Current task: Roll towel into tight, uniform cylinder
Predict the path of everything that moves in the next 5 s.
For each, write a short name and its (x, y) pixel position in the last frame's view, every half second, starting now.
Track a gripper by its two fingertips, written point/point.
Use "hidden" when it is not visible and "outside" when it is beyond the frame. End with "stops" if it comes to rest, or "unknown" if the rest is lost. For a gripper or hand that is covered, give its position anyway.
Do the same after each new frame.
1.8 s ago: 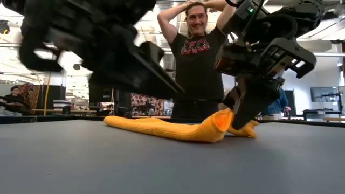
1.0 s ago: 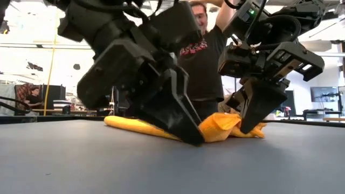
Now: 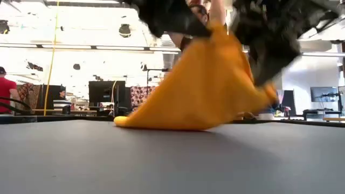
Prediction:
orange towel: (202, 89) (249, 70) (274, 65) (265, 79) (257, 94) (247, 98) (227, 114) (221, 151) (202, 151) (122, 148) (98, 136)
left gripper: (207, 37)/(210, 32) outside outside outside (243, 56)/(241, 59) (223, 44)/(219, 51) (162, 40)/(157, 63) (118, 84)/(142, 77) (138, 131)/(144, 129) (102, 128)/(109, 125) (121, 92)/(126, 89)
right gripper: (259, 86)/(255, 81) outside outside outside (344, 84)/(344, 78) (318, 65)/(314, 59) (245, 71)/(236, 65) (189, 117)/(186, 116) (181, 111)/(178, 110) (187, 121)/(184, 120) (200, 117)/(196, 116)

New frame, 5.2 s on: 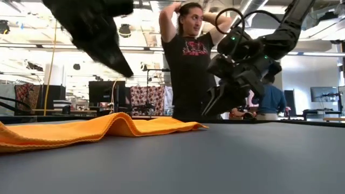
orange towel: (89, 131) (89, 131) (89, 131) (87, 131) (85, 132) (89, 134) (89, 134) (89, 134) (98, 134) stops
left gripper: (129, 78)/(133, 74) (158, 106)/(162, 103) (166, 117)/(171, 115) (159, 122)/(163, 120) (160, 121)/(165, 119) (160, 121)/(164, 119) (160, 121)/(164, 119) (160, 121)/(164, 119) (161, 120)/(166, 118) (162, 120)/(166, 118) (159, 118)/(164, 116)
right gripper: (205, 116)/(202, 114) (209, 117)/(204, 116) (208, 117)/(203, 115) (202, 121)/(199, 118) (198, 125)/(195, 122) (200, 123)/(197, 120) (199, 128)/(196, 124) (198, 129)/(195, 125) (204, 121)/(202, 118) (215, 128)/(212, 124) (231, 119)/(225, 115)

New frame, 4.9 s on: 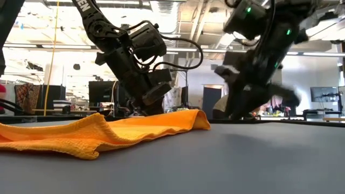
orange towel: (100, 134) (100, 134) (100, 134) (100, 134) (103, 132) (111, 129) (118, 128) (116, 129) (112, 130) (95, 132) (105, 129)
left gripper: (161, 120)/(165, 118) (154, 112)/(160, 109) (159, 114)/(164, 111) (156, 117)/(166, 114) (156, 114)/(168, 113) (174, 103)/(177, 101) (164, 105)/(167, 102) (157, 104)/(161, 101) (151, 127)/(156, 124) (136, 132)/(141, 129) (110, 113)/(115, 110)
right gripper: (233, 121)/(226, 116) (223, 112)/(219, 109) (227, 126)/(221, 124) (229, 133)/(221, 132) (227, 132)/(220, 131) (227, 133)/(219, 132) (202, 112)/(198, 109) (191, 105)/(189, 102) (184, 114)/(182, 111) (192, 124)/(189, 121) (200, 83)/(197, 80)

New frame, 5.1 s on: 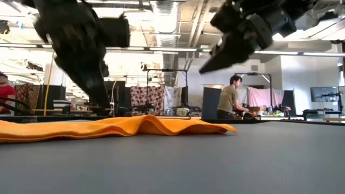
orange towel: (108, 128) (108, 128) (108, 129) (134, 127) (163, 127) (166, 127) (181, 129) (218, 132) (218, 132) (214, 131) (197, 128)
left gripper: (105, 109)/(109, 106) (88, 93)/(91, 90) (29, 127)/(38, 125) (16, 120)/(22, 118) (78, 96)/(82, 94) (78, 128)/(83, 126) (80, 121)/(85, 120) (95, 106)/(99, 104) (115, 97)/(118, 95) (128, 125)/(132, 123) (133, 118)/(136, 117)
right gripper: (201, 74)/(199, 71) (185, 96)/(183, 93) (184, 121)/(181, 118) (212, 122)/(208, 120) (235, 104)/(231, 102) (228, 117)/(223, 115) (232, 130)/(226, 128) (228, 96)/(225, 94) (211, 108)/(208, 106) (207, 114)/(203, 112) (209, 116)/(205, 114)

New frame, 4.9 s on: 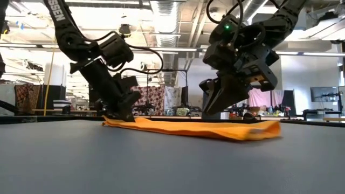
orange towel: (198, 128) (192, 128) (194, 128) (197, 132) (192, 132) (188, 133) (183, 133) (169, 137) (130, 142) (108, 144) (108, 144)
left gripper: (131, 123)/(135, 121) (139, 101)/(142, 98) (144, 127)/(149, 124) (146, 127)/(150, 124) (156, 131)/(161, 128) (166, 134)/(172, 131) (176, 138)/(183, 134) (129, 138)/(139, 135) (68, 121)/(81, 118) (23, 92)/(30, 89) (0, 75)/(2, 71)
right gripper: (208, 115)/(204, 113) (215, 121)/(210, 118) (224, 129)/(219, 126) (232, 126)/(228, 122) (238, 125)/(231, 122) (243, 125)/(234, 122) (248, 124)/(237, 122) (244, 126)/(234, 123) (244, 114)/(233, 113) outside outside

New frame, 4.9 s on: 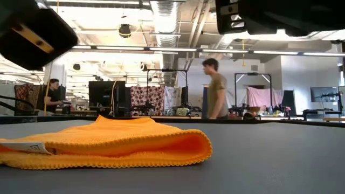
orange towel: (108, 144) (107, 144) (105, 143) (113, 142) (114, 142) (108, 144) (110, 146) (114, 147) (119, 148) (124, 148) (135, 137)
left gripper: (0, 67)/(0, 65) (0, 107)/(8, 97) (0, 146)/(16, 130) (17, 156)/(30, 140) (17, 154)/(24, 140) (0, 145)/(0, 131) (0, 136)/(0, 122) (4, 146)/(12, 131) (12, 170)/(32, 152) (19, 193)/(51, 172) (52, 159)/(68, 147)
right gripper: outside outside (205, 157)/(170, 128) (204, 158)/(188, 135) (205, 156)/(201, 142) (210, 153)/(203, 144) (220, 155)/(212, 146) (223, 156)/(215, 147) (223, 156)/(215, 147) (222, 156)/(215, 148) (246, 140)/(237, 130)

